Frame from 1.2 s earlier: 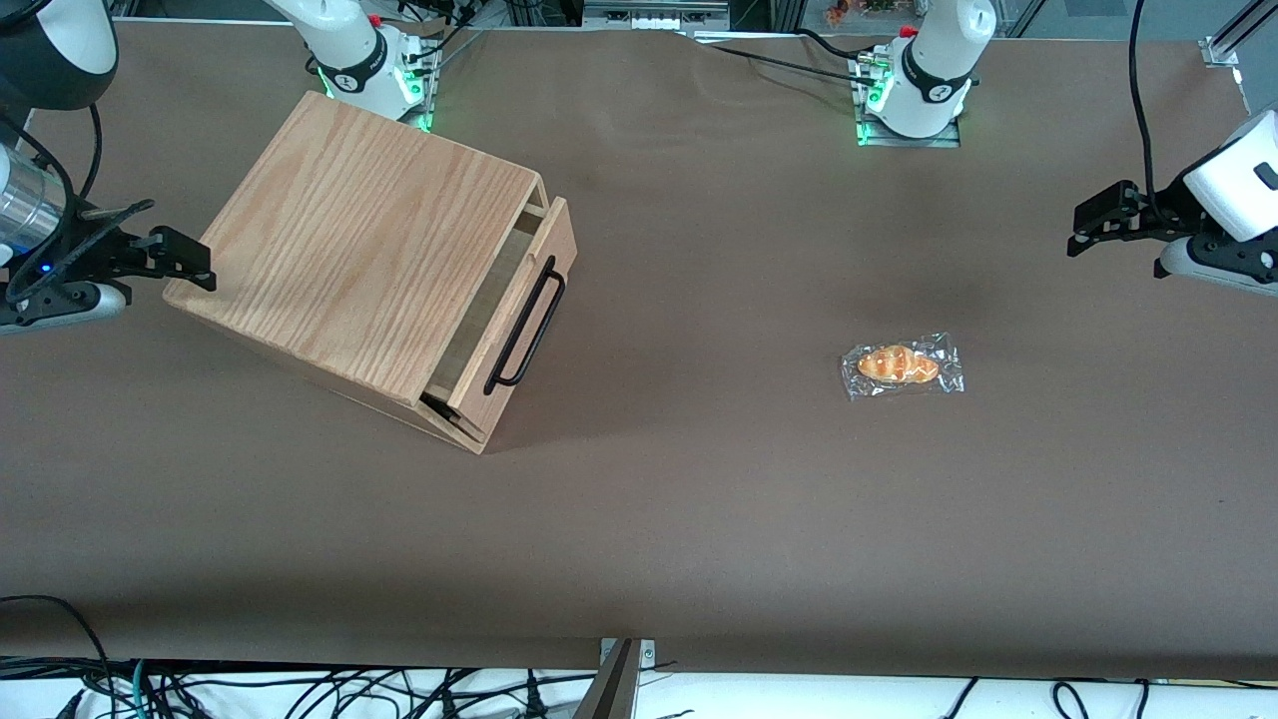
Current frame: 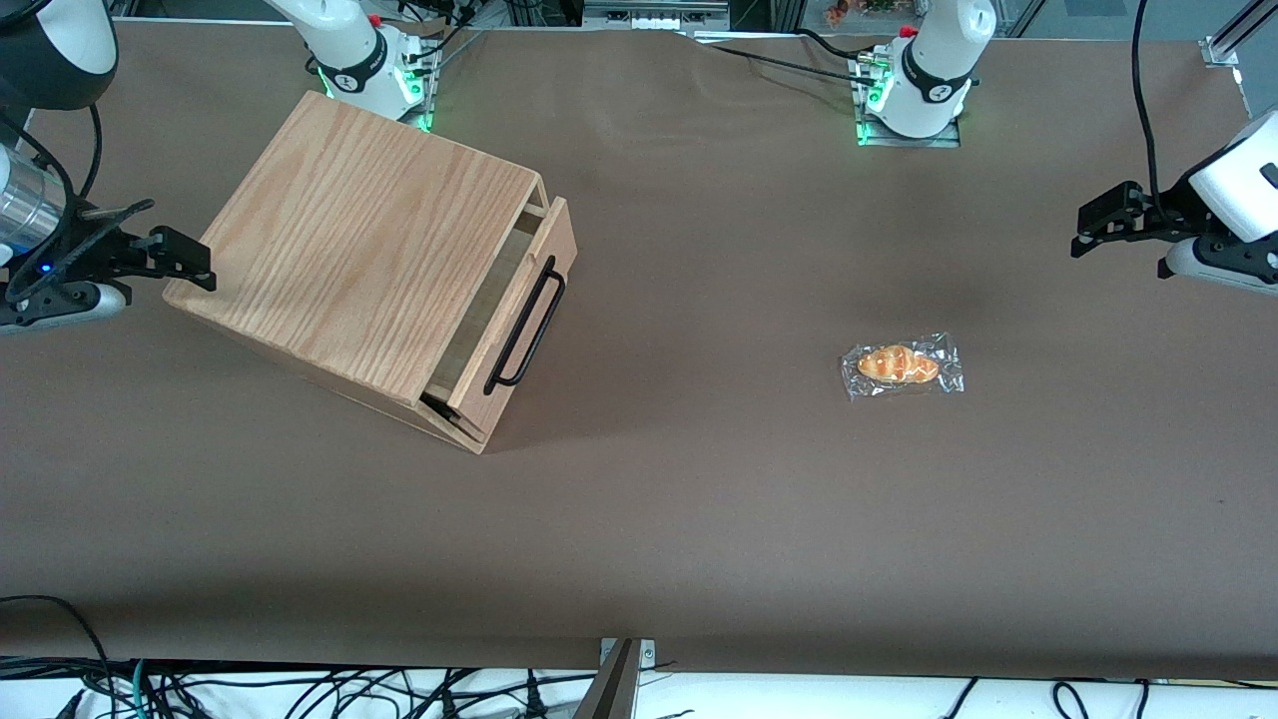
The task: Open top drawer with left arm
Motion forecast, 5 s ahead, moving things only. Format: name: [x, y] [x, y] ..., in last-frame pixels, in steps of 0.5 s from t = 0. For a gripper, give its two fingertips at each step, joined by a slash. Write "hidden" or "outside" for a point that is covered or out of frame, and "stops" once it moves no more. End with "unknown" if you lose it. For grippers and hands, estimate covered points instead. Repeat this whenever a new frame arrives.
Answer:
gripper: [1078, 249]/[1160, 267] [1078, 249]/[1160, 267] [1078, 249]/[1160, 267] [1050, 248]/[1128, 269] [903, 271]/[964, 293] [741, 294]/[798, 311] [625, 293]/[682, 303] [557, 296]/[613, 308] [534, 300]/[590, 309] [527, 302]/[583, 310] [539, 319]/[594, 325]

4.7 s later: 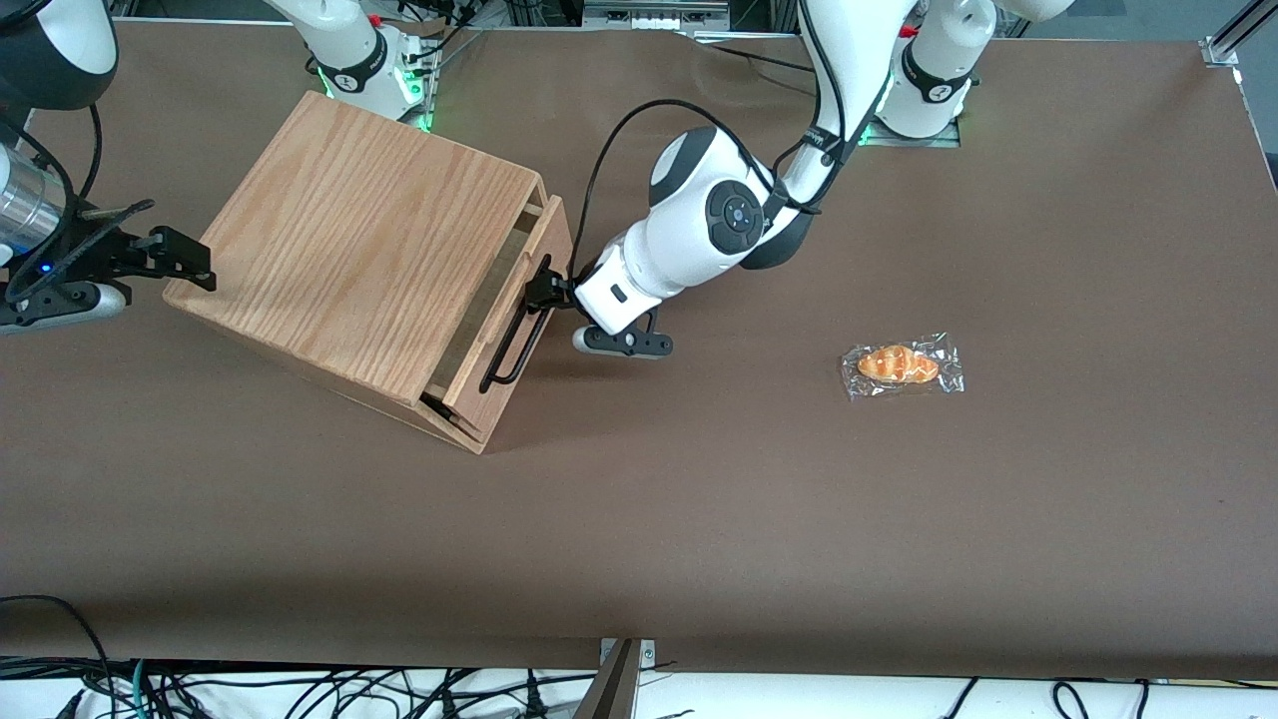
wooden top drawer with black handle: [425, 286] [455, 298] [485, 310] [504, 319] [524, 327] [535, 332] stops
gripper: [530, 308]/[586, 315] [545, 325]/[600, 331] [579, 360]/[633, 361] [600, 379]/[653, 377] [615, 387]/[668, 383] [629, 393]/[682, 384] [661, 404]/[714, 391] [816, 409]/[875, 394] [961, 404]/[1027, 402] [1073, 316]/[1148, 329] [1073, 238]/[1151, 256]

